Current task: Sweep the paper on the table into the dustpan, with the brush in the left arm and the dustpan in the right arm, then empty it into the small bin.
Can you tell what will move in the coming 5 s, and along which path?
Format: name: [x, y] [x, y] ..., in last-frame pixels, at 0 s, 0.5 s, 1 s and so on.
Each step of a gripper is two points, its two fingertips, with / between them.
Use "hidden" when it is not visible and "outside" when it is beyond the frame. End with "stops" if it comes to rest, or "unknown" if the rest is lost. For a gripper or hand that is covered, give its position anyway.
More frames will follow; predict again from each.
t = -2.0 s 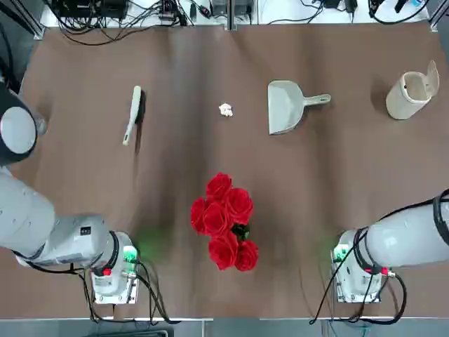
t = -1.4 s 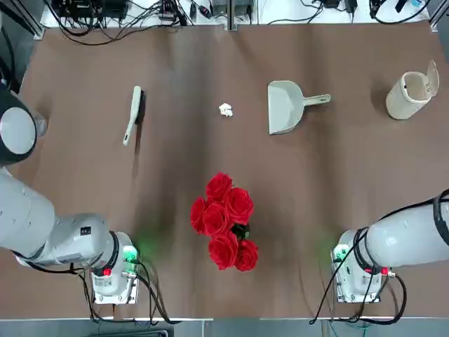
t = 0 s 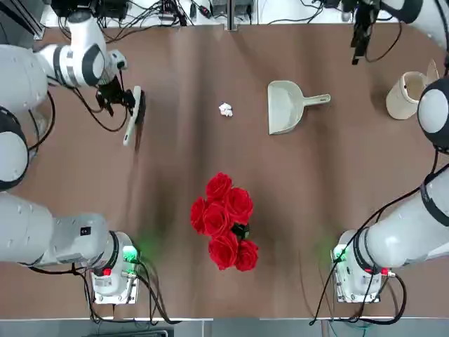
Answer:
white hand brush with black bristles: [136, 112] [136, 112] [136, 112] [136, 112] [136, 105] [140, 84] [160, 79] [189, 94] [203, 106] [211, 115] [213, 116]
pale green dustpan: [289, 106] [289, 106] [289, 106] [289, 106] [289, 106] [289, 106] [289, 106] [289, 106] [287, 109] [282, 110] [269, 111]
left gripper: [112, 115]/[132, 114] [117, 123]/[134, 122] [123, 132]/[136, 130] [127, 133]/[135, 133] [127, 126]/[134, 126] [131, 104]/[138, 104] [152, 99]/[159, 99] [182, 115]/[189, 115] [195, 126]/[202, 126] [204, 134]/[211, 134] [205, 135]/[212, 135]
right gripper: [354, 64]/[354, 47] [343, 79]/[343, 63] [333, 95]/[333, 79] [328, 103]/[328, 89] [325, 107]/[325, 94] [323, 107]/[324, 95] [322, 106]/[323, 96] [319, 105]/[319, 98] [316, 106]/[317, 99] [311, 107]/[312, 100] [297, 111]/[298, 104]

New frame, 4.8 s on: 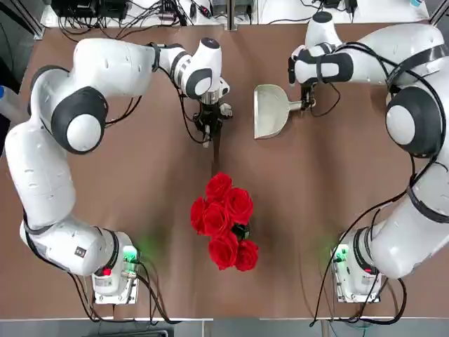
white hand brush with black bristles: [212, 115] [214, 117] [220, 119] [227, 119] [235, 119] [243, 124] [238, 114] [199, 88] [160, 61] [129, 63] [126, 76]
pale green dustpan: [274, 110] [261, 111] [255, 113] [252, 114] [251, 114] [253, 113] [258, 108] [264, 98] [270, 88] [281, 75] [294, 60]
crumpled white paper ball: [226, 110] [226, 110] [230, 111] [236, 112] [244, 112] [255, 116] [258, 110] [263, 99] [268, 89] [280, 75] [293, 61]
left gripper: [204, 135]/[211, 135] [207, 136]/[214, 136] [213, 139]/[220, 139] [220, 139]/[227, 139] [229, 138]/[236, 138] [236, 143]/[243, 143] [232, 134]/[239, 134] [193, 107]/[200, 107] [154, 80]/[161, 80] [120, 82]/[128, 82] [115, 94]/[122, 95]
right gripper: [303, 110]/[304, 103] [289, 112]/[290, 105] [282, 115]/[283, 108] [280, 116]/[280, 109] [279, 117]/[279, 109] [281, 116]/[281, 108] [286, 112]/[287, 105] [292, 105]/[293, 97] [298, 97]/[300, 89] [310, 86]/[312, 79] [317, 78]/[320, 70]

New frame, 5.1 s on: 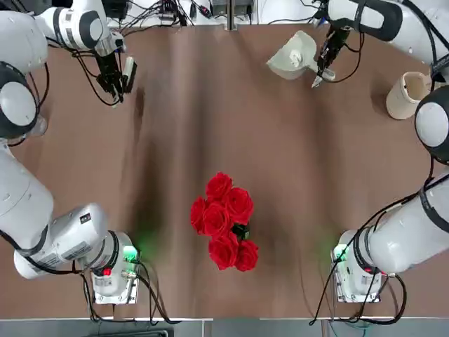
white hand brush with black bristles: [127, 79] [136, 92] [136, 96] [138, 98] stops
pale green dustpan: [297, 58] [311, 53] [333, 44] [354, 41] [380, 41] [401, 51] [404, 59] [406, 68] [408, 75] [410, 83] [414, 89]
left gripper: [115, 97]/[123, 98] [122, 110]/[129, 111] [122, 112]/[131, 114] [123, 114]/[133, 115] [122, 115]/[136, 117] [109, 90]/[128, 90] [99, 62]/[121, 62] [88, 37]/[111, 37] [79, 25]/[102, 25] outside outside
right gripper: [319, 77]/[321, 69] [322, 71]/[327, 66] [328, 60]/[335, 60] [343, 52]/[349, 54] [358, 45]/[365, 49] [375, 44]/[380, 50] [378, 45]/[381, 53] [381, 47]/[382, 57] [385, 52]/[385, 62] [389, 58]/[389, 68] [397, 62]/[398, 72]

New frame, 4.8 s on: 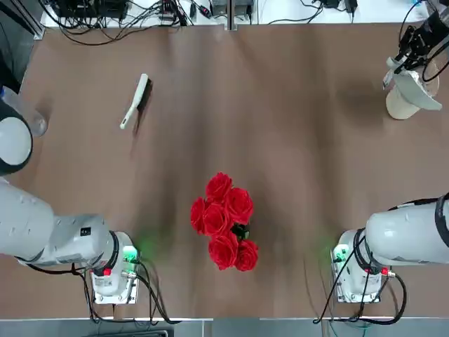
pale green dustpan: [414, 88] [414, 90] [415, 90] [417, 91] [414, 91] [417, 92] [419, 91] [405, 73] [360, 52] [346, 60] [342, 76]
right gripper: [396, 62]/[396, 72] [399, 62]/[400, 72] [403, 63]/[403, 74] [407, 65]/[406, 77] [410, 65]/[408, 78] [415, 66]/[413, 79] [417, 65]/[415, 79] [398, 55]/[400, 68] [363, 55]/[373, 57] [363, 62]/[370, 58] [372, 68]/[374, 62]

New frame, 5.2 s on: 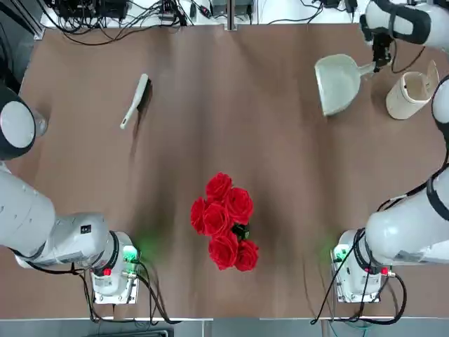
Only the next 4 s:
pale green dustpan: [341, 82] [326, 97] [317, 104] [313, 107] stops
right gripper: [376, 71]/[375, 64] [359, 88]/[358, 81] [349, 97]/[349, 90] [344, 101]/[343, 93] [344, 98]/[344, 86] [353, 76]/[353, 58] [365, 45]/[368, 30] [362, 29]/[365, 15] outside

